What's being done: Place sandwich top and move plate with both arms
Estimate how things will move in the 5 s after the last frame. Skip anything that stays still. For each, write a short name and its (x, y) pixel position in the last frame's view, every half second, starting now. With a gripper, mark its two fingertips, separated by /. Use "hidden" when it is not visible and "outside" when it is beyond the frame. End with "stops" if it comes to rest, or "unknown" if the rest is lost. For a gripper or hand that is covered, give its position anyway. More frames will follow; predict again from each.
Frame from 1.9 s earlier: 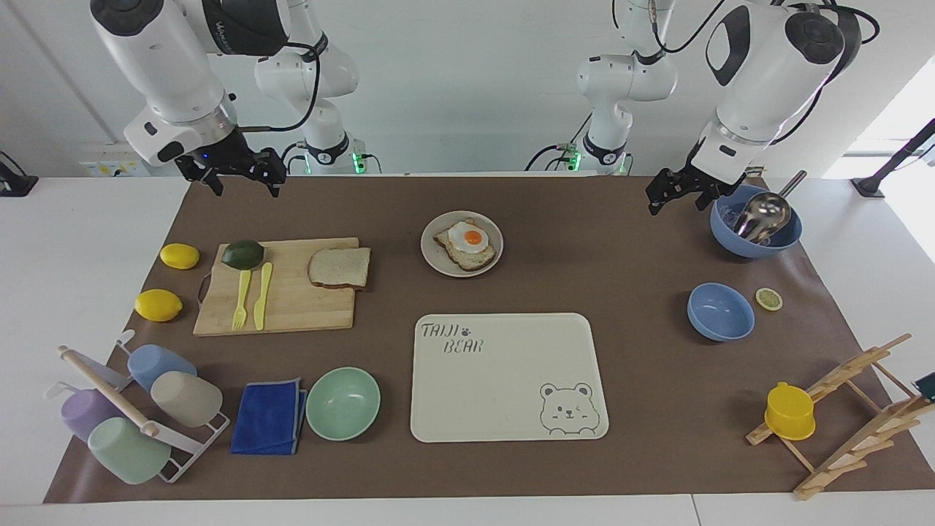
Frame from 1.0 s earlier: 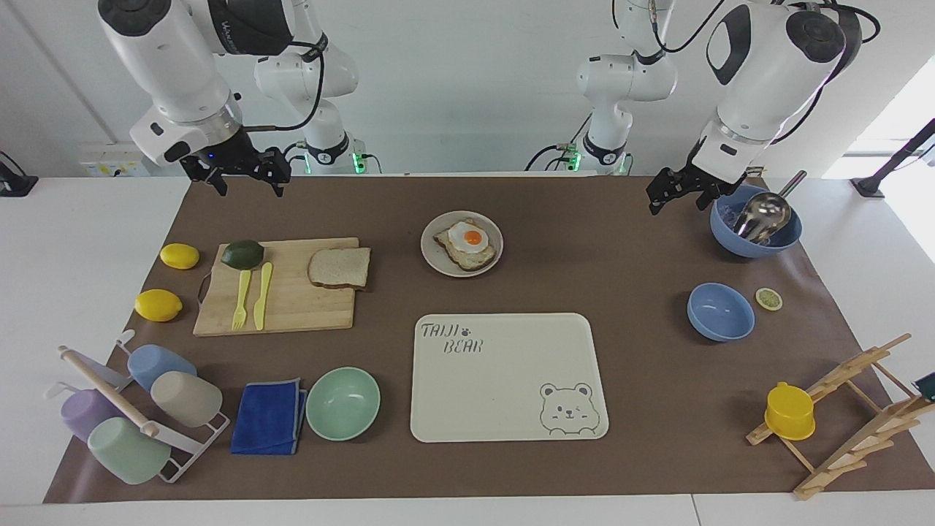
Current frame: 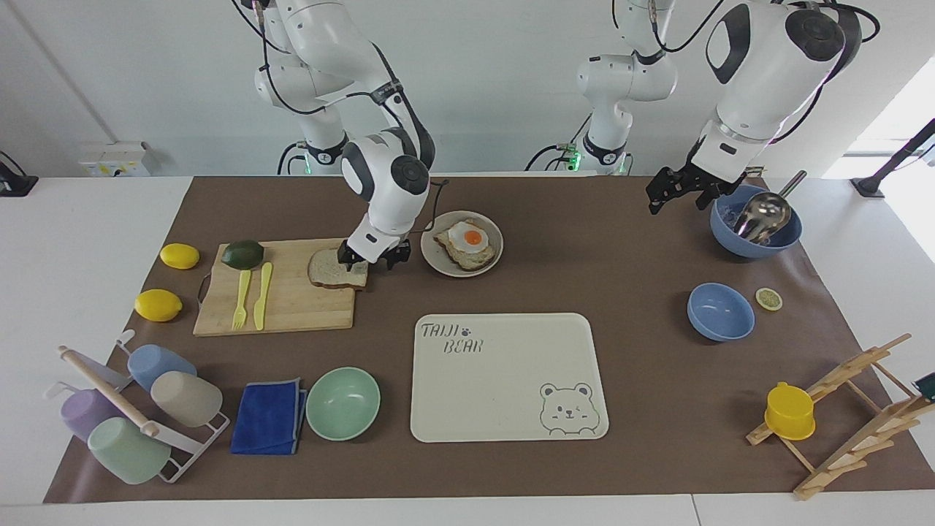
plain bread slice: (339, 267) (339, 267) (337, 269) (406, 246) (459, 240) stops
robot's left gripper: (657, 210)/(700, 206) (657, 211)/(700, 206) (657, 211)/(700, 206) (657, 211)/(700, 206) (657, 211)/(701, 206) (658, 213)/(702, 209) (658, 214)/(702, 209) (607, 225)/(649, 221) (533, 254)/(569, 252) (512, 252)/(543, 251) (499, 243)/(528, 242)
robot's right gripper: (349, 269)/(387, 268) (344, 271)/(378, 270) (354, 270)/(363, 270) (418, 238)/(420, 237) (477, 230)/(479, 230) (479, 236)/(493, 234) (409, 240)/(453, 241) (258, 200)/(308, 201) (240, 207)/(290, 204) (210, 208)/(262, 205) (204, 206)/(255, 205)

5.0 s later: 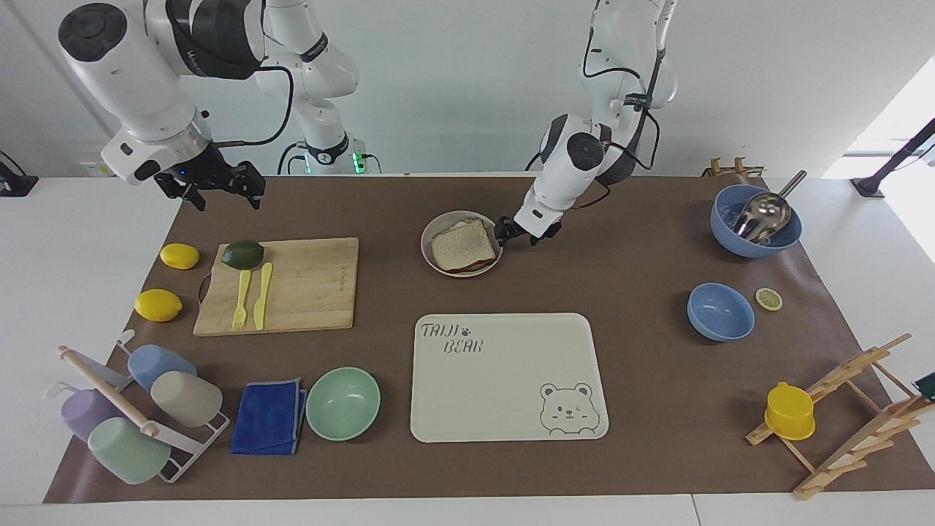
plain bread slice: (463, 245) (463, 245) (463, 245) (463, 245) (473, 256) (509, 289) (533, 342) (531, 367) stops
round beige plate: (462, 244) (462, 244) (462, 244) (462, 244) (471, 252) (504, 283) (527, 336) (525, 361) stops
bread slice with fried egg: (465, 244) (465, 244) (465, 244) (465, 244) (474, 253) (507, 285) (530, 337) (528, 363) stops
robot's left gripper: (498, 243)/(527, 242) (495, 241)/(516, 240) (493, 240)/(509, 240) (498, 239)/(499, 239) (499, 241)/(501, 241) (554, 270)/(556, 270) (572, 343)/(573, 343) (566, 350)/(567, 350) (581, 350)/(609, 344) (653, 294)/(693, 288) (671, 223)/(716, 220)

